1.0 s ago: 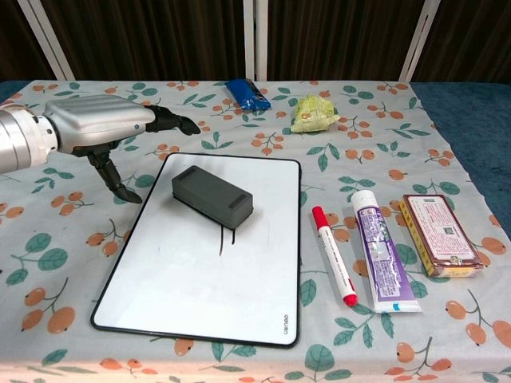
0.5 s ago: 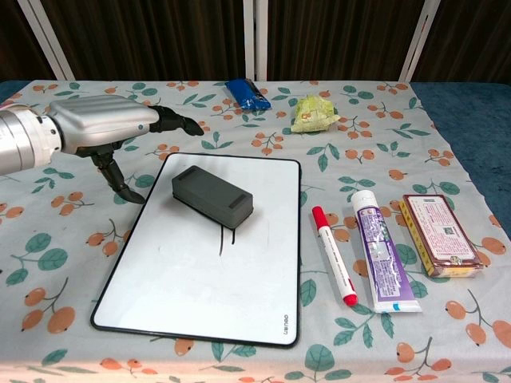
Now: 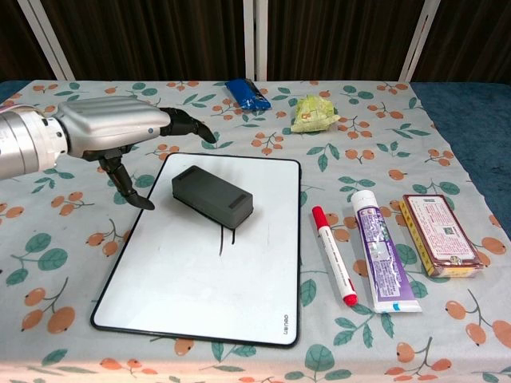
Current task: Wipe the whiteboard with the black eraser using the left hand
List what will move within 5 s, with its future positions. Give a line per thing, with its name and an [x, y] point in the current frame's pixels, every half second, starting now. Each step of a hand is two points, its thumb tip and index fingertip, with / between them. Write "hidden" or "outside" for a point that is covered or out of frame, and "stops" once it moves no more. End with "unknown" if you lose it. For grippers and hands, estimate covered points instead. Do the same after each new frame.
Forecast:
black eraser: [212, 197] [212, 197] [208, 199] [214, 197] [209, 238] [211, 241] [220, 207] [213, 166] [208, 169] [216, 226] [222, 225]
left robot hand: [152, 207]/[213, 141] [175, 219]/[225, 170] [191, 218]/[224, 184] [199, 215]/[228, 180] [193, 257]/[227, 221] [196, 260]/[228, 225] [209, 226]/[232, 191] [206, 184]/[222, 149] [201, 187]/[217, 151] [203, 245]/[227, 207] [211, 245]/[233, 206]

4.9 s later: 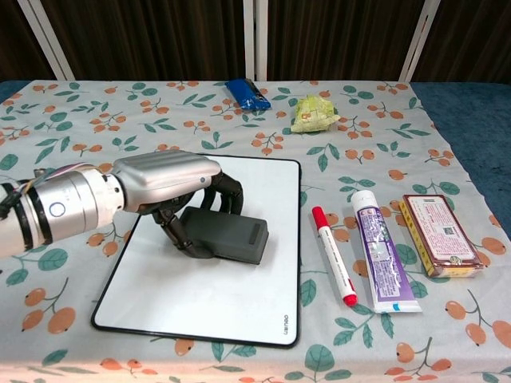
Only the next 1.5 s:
black eraser: [223, 235] [217, 185] [195, 144] [134, 145]
left robot hand: [211, 255]/[235, 215] [210, 202]/[226, 167] [192, 160]/[202, 126] [130, 161]/[140, 125]

